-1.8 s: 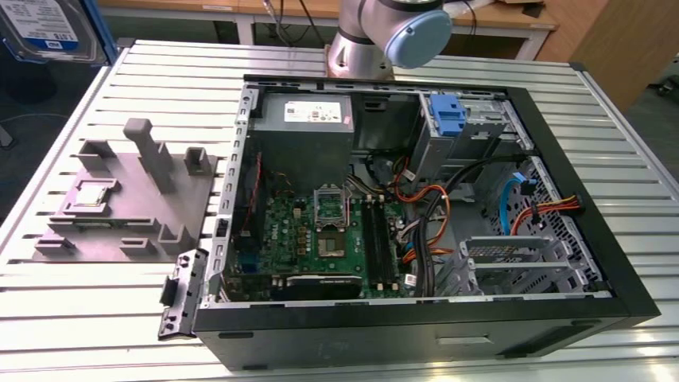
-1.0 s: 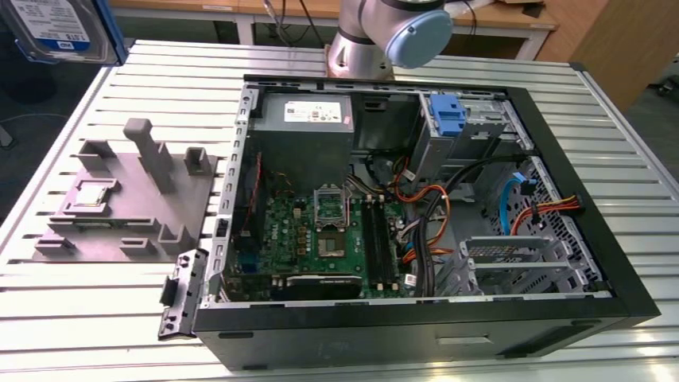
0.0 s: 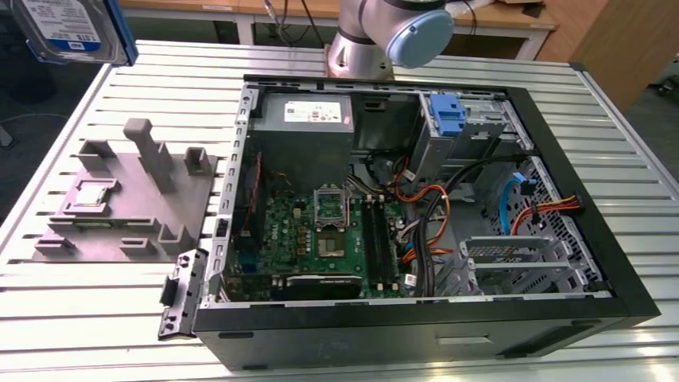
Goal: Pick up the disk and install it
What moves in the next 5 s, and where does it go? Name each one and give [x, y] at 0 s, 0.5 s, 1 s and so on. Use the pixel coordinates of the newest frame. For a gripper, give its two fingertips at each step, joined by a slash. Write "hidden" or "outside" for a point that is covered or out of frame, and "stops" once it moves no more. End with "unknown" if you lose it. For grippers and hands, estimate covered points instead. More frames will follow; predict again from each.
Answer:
hard disk in blue caddy: [56, 2] [62, 2] [66, 2] [71, 3] [75, 3] [80, 3] [82, 3] [88, 3] [94, 3] [100, 4] [106, 4]

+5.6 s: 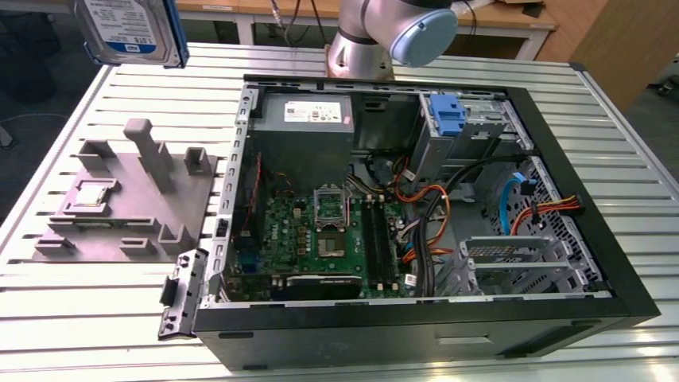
hard disk in blue caddy: [114, 4] [116, 4] [116, 4] [116, 4] [120, 4] [124, 5] [126, 7] [128, 10] [130, 13] [137, 14] [149, 15]

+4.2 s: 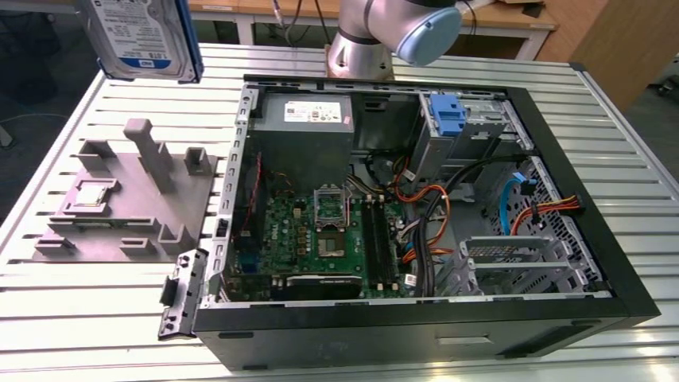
hard disk in blue caddy: [131, 14] [142, 15] [154, 16] [164, 17] [175, 18] [184, 20] [191, 24] [198, 27] [205, 31] [211, 31] [216, 32]
gripper: outside outside outside outside outside outside outside outside/[141, 5] outside/[163, 8] outside/[179, 10] outside/[179, 10]

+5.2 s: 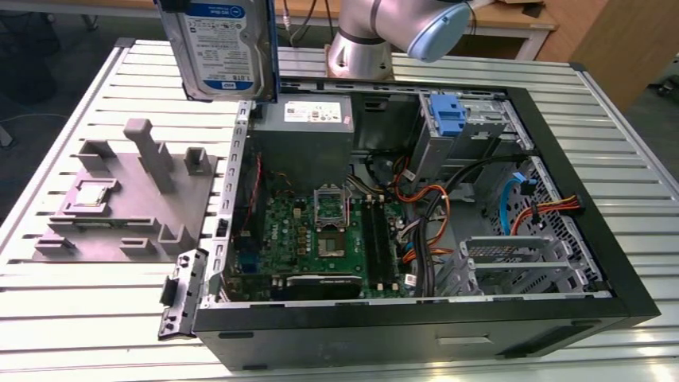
hard disk in blue caddy: [219, 32] [219, 32] [219, 33] [219, 35] [220, 39] [226, 45] [249, 48] [258, 52] [259, 56] [260, 61] [264, 64]
gripper: outside/[179, 10] outside/[179, 11] outside/[179, 11] outside/[179, 11] [184, 3]/[177, 17] [190, 9]/[182, 24] [212, 12]/[206, 27] [226, 15]/[220, 29] [225, 21]/[219, 36] [223, 27]/[218, 42] [231, 29]/[226, 45]

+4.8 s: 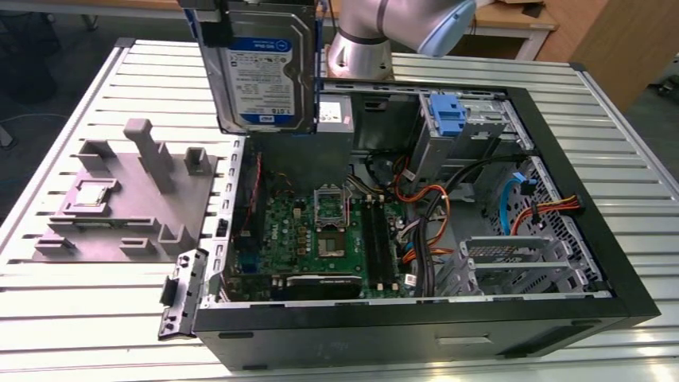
hard disk in blue caddy: [261, 64] [269, 64] [277, 65] [286, 65] [294, 66] [311, 67] [328, 67] [344, 68] [355, 69] [363, 70] [366, 71]
gripper: [225, 29]/[220, 45] [245, 30]/[240, 46] [260, 32]/[256, 47] [260, 32]/[256, 47] [260, 32]/[256, 47] [264, 32]/[261, 48] [288, 34]/[286, 49] [310, 35]/[309, 51] [324, 37]/[323, 53] [333, 38]/[333, 54] [333, 38]/[334, 54]

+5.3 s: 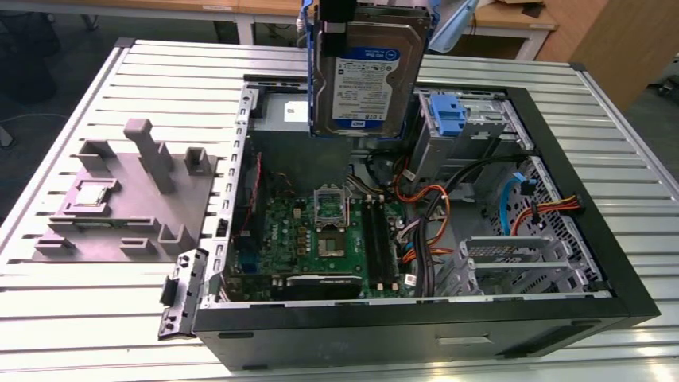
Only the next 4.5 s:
hard disk in blue caddy: [366, 71] [366, 71] [367, 75] [368, 81] [368, 82] [369, 83] [369, 84] [372, 89] [374, 95] [376, 101]
gripper: [333, 38]/[334, 54] [333, 38]/[334, 54] [334, 41]/[334, 57] [334, 47]/[334, 64] [334, 49]/[335, 66] [334, 50]/[335, 67] [334, 50]/[335, 67] [335, 51]/[335, 68] [336, 58]/[336, 76] [339, 66]/[339, 84]

